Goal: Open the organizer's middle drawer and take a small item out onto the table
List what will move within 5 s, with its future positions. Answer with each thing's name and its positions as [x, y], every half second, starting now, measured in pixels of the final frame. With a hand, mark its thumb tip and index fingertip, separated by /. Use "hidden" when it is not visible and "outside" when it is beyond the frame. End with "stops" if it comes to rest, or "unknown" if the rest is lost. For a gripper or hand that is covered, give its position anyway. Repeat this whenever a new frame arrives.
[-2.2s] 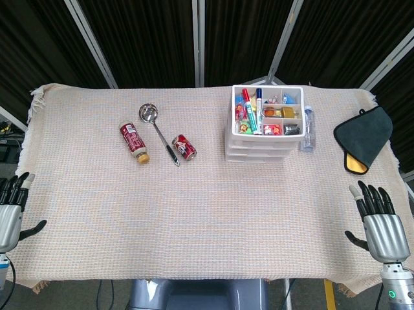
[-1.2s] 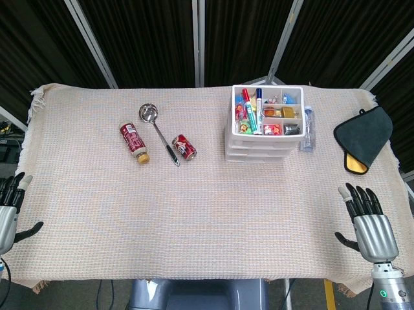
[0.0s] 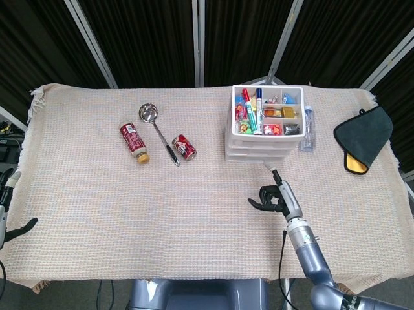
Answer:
clear middle drawer: [260, 134] [260, 134] [260, 134] [260, 134] [260, 134] [260, 135] [258, 137] [258, 142] [258, 146] stops
right robot hand: [248, 199]/[265, 163] [242, 191]/[259, 159] [239, 182]/[255, 153] [240, 176]/[255, 150] [242, 172]/[256, 147] [241, 169]/[254, 148] [238, 173]/[250, 152] [238, 186]/[247, 161] [240, 202]/[248, 172] [251, 201]/[256, 166] [264, 190]/[269, 156]

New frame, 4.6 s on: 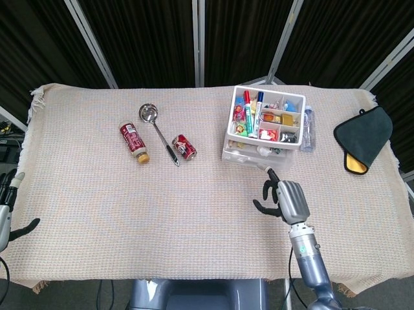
clear middle drawer: [258, 146] [258, 146] [257, 148] [256, 153] [254, 162] stops
small white item with black loop: [264, 150] [264, 150] [263, 153] [262, 158] [260, 167] [259, 171] [258, 173] [259, 166] [260, 162] stops
left robot hand: [39, 220]/[24, 173] [38, 219]/[23, 172] [38, 219]/[23, 172] [38, 218]/[23, 172] [39, 219]/[24, 172] [39, 219]/[24, 172] [39, 219]/[24, 172] [39, 219]/[24, 172] [37, 218]/[21, 171] [34, 217]/[16, 170] [31, 215]/[11, 168]
right robot hand: [254, 200]/[258, 165] [267, 187]/[272, 154] [267, 187]/[272, 161] [267, 188]/[272, 168] [264, 198]/[268, 179] [263, 203]/[265, 184] [262, 204]/[265, 189] [262, 203]/[264, 189] [260, 199]/[262, 175] [257, 187]/[258, 164] [254, 171]/[256, 154]

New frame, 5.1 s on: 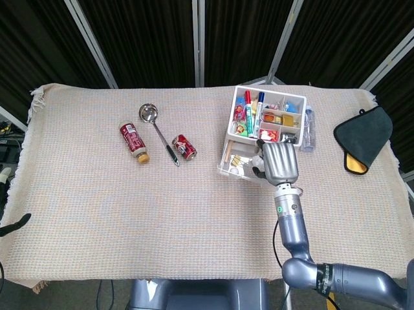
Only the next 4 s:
small white item with black loop: [259, 162] [259, 162] [261, 161] [259, 161] [253, 166] [246, 191] [243, 210] [232, 215] [226, 218]
left robot hand: [30, 214]/[10, 168] [32, 214]/[13, 168] [34, 214]/[15, 168] [35, 214]/[16, 168] [35, 215]/[16, 168] [35, 216]/[16, 170] [35, 217]/[16, 170] [38, 218]/[21, 172] [39, 220]/[24, 173]
right robot hand: [254, 168]/[256, 151] [257, 166]/[258, 155] [261, 166]/[262, 157] [262, 164]/[263, 158] [258, 169]/[257, 164] [251, 194]/[249, 188] [255, 213]/[253, 203] [280, 218]/[279, 190] [294, 221]/[295, 183]

